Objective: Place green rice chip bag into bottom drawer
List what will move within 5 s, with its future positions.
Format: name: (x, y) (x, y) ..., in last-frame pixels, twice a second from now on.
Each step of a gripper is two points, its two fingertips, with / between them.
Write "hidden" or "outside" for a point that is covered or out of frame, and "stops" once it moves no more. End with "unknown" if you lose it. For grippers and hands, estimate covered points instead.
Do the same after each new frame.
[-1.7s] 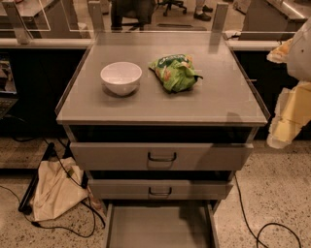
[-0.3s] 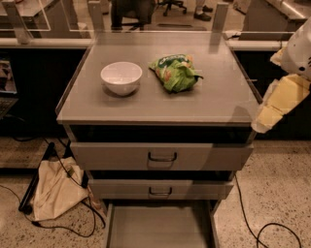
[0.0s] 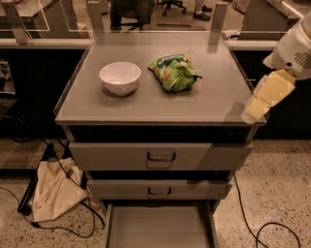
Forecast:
robot gripper with yellow fingers: (248, 120)/(250, 104) (235, 108)/(237, 94) (228, 102)/(230, 89) (219, 97)/(221, 83) (207, 87)/(207, 74) (197, 86)/(198, 72) (188, 87)/(190, 72) (179, 88)/(183, 72) (176, 87)/(180, 72) (176, 83)/(180, 71) (178, 79)/(181, 70)

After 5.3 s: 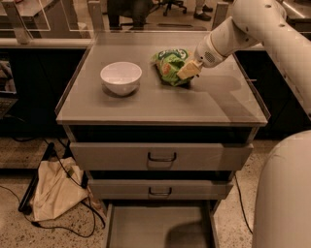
green rice chip bag: (174, 66) (175, 66) (175, 65) (178, 60) (184, 58) (195, 51) (201, 52) (204, 58) (208, 63) (211, 76) (216, 96)
robot gripper with yellow fingers: (179, 76)/(182, 69) (181, 73)/(183, 66) (185, 63)/(187, 58) (190, 56)/(192, 50) (198, 53)/(199, 47) (212, 46)/(213, 40) (218, 48)/(220, 43) (221, 55)/(222, 49) (224, 61)/(225, 55) (225, 76)/(227, 70) (227, 97)/(229, 91)

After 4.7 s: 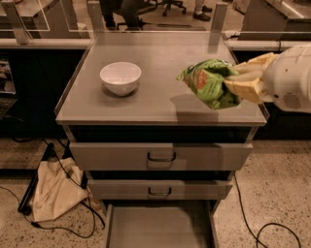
green rice chip bag: (212, 83) (217, 102) (220, 115) (222, 124) (223, 128) (222, 135) (218, 156) (214, 175) (212, 185) (209, 192) (204, 202)
robot gripper with yellow fingers: (225, 83)/(227, 78) (227, 103)/(230, 98) (230, 116)/(235, 109) (234, 124)/(241, 116) (236, 127)/(243, 118) (234, 135)/(242, 126) (227, 157)/(236, 151) (222, 178)/(232, 171) (219, 187)/(228, 181) (215, 195)/(223, 189) (209, 204)/(216, 198)

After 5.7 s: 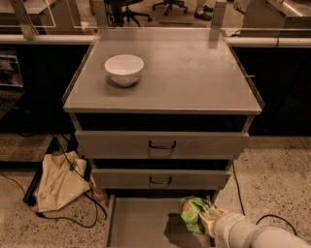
green rice chip bag: (198, 214) (197, 214) (195, 214) (194, 213) (195, 207) (197, 210) (198, 215) (195, 215) stops
robot gripper with yellow fingers: (201, 216)/(207, 210) (199, 215)/(205, 210) (197, 215)/(203, 209) (197, 212)/(203, 207) (200, 206)/(205, 202) (200, 210)/(205, 206) (201, 215)/(205, 211) (197, 216)/(201, 212) (195, 216)/(200, 212) (195, 218)/(201, 211) (194, 218)/(201, 210)

